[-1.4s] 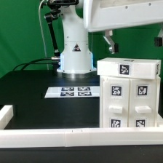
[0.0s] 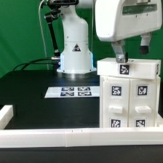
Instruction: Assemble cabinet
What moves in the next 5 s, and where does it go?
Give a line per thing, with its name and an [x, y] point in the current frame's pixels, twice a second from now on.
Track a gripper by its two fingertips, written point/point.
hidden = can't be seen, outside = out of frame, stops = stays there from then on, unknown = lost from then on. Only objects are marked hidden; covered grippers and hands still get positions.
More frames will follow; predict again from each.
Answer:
white cabinet top block: [129, 68] [129, 68] [130, 68] [131, 68] [131, 68] [132, 68] [131, 68] [129, 68] [127, 68] [125, 68] [125, 68]
white cabinet body with doors: [129, 105] [129, 105] [130, 105] [130, 105] [131, 105] [131, 104] [131, 105] [129, 105] [127, 104] [124, 104] [124, 104]
gripper: [124, 62]/[142, 55] [121, 71]/[140, 63] [123, 71]/[136, 65] [120, 70]/[138, 65] [117, 70]/[143, 67] [120, 68]/[147, 68] [122, 67]/[145, 69] [125, 67]/[143, 69] [133, 65]/[134, 68] [133, 65]/[132, 68] [146, 53]/[145, 54]

